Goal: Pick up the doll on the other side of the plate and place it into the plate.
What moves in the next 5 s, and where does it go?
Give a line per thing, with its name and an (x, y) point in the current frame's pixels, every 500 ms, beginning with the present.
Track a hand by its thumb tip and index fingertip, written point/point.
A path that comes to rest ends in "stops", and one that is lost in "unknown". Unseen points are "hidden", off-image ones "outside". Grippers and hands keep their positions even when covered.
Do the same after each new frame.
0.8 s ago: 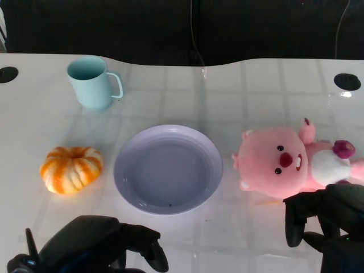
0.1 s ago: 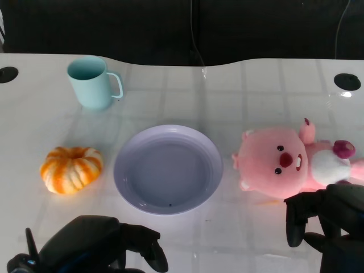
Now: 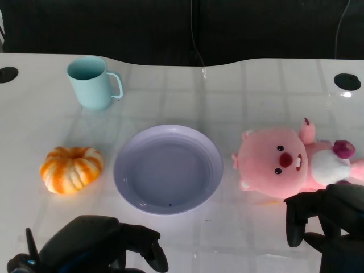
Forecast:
pink plush doll: (299, 163) (299, 163) (299, 163) (299, 163) (300, 162) (300, 160) (297, 156) (293, 153) (286, 143) (269, 122) (223, 132)
right robot hand: (305, 235)/(293, 244) (302, 230)/(289, 235) (314, 215)/(295, 193) (326, 200)/(301, 151) (329, 186)/(308, 129) (323, 178)/(313, 135) (321, 175)/(310, 136) (317, 171)/(306, 138) (312, 157)/(299, 128) (298, 138)/(281, 105) (253, 142)/(233, 111)

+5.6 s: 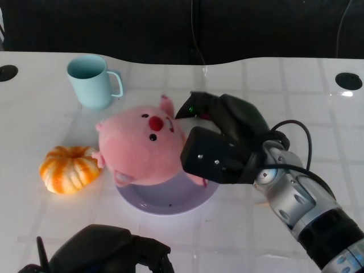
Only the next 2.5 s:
pink plush doll: (168, 143) (172, 154) (175, 160) stops
right robot hand: (198, 146)/(177, 118) (200, 151)/(179, 112) (207, 156)/(188, 112) (230, 166)/(215, 130) (277, 196)/(260, 190) (303, 221)/(290, 229)

